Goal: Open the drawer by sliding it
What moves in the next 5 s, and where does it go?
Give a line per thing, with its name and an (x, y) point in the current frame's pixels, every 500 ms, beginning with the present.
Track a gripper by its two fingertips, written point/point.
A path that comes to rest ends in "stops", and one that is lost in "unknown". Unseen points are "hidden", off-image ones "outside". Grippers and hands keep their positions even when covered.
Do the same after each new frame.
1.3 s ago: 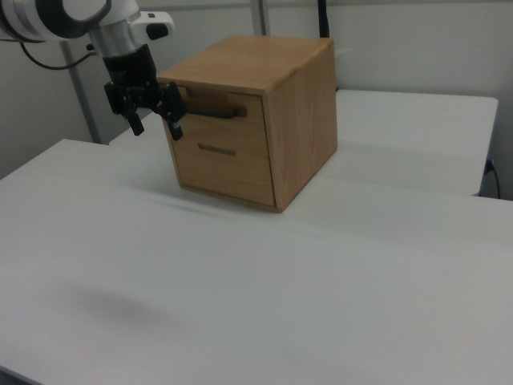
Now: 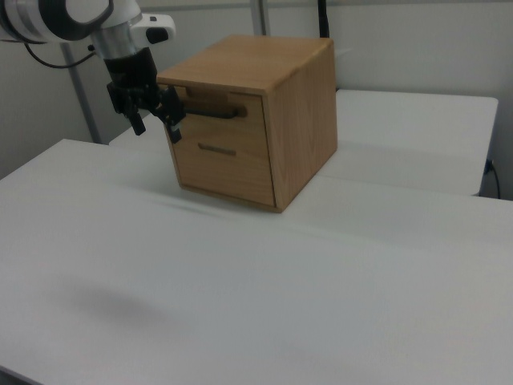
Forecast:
wooden drawer with black handle: (233, 106) (233, 106) (233, 106) (233, 106) (232, 107) (226, 111) (220, 116) (203, 129) (189, 140) (185, 144) (182, 146)
gripper: (176, 140)/(143, 133) (178, 130)/(158, 112) (195, 117)/(195, 84) (200, 121)/(201, 101) (206, 125)/(207, 109) (207, 121)/(208, 114) (191, 133)/(192, 126) (166, 151)/(167, 145) (145, 167)/(146, 161) (122, 177)/(125, 155) (116, 140)/(115, 113)

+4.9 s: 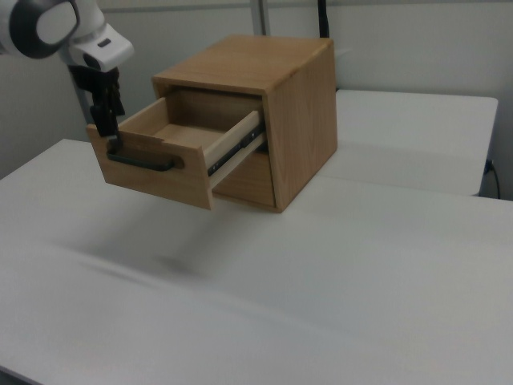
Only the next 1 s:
gripper: (118, 145)/(120, 117) (120, 147)/(105, 128) (160, 151)/(128, 144)

